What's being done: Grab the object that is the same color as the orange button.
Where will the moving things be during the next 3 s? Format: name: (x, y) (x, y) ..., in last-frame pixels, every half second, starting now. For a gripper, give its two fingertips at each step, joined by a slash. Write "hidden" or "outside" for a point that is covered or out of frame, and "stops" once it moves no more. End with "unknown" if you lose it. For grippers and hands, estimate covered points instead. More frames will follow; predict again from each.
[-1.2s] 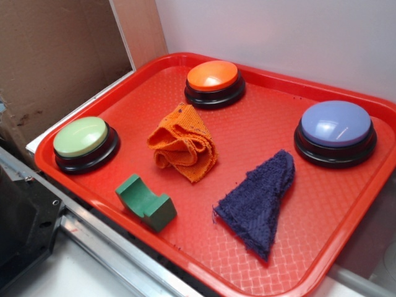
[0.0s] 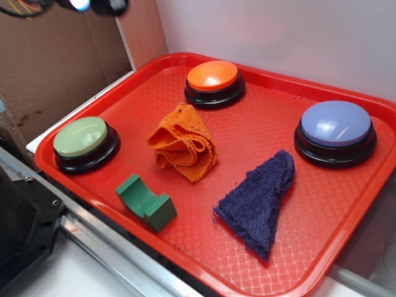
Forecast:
folded orange cloth: (184, 144) (184, 144) (184, 144) (183, 147) (179, 155) (170, 143) (161, 101)
robot's right gripper: (84, 15)/(116, 19) (111, 77)/(139, 88) (152, 93)/(176, 106) (191, 120)/(216, 130) (179, 140)/(206, 146) (173, 150)/(187, 156) (162, 85)/(174, 91)

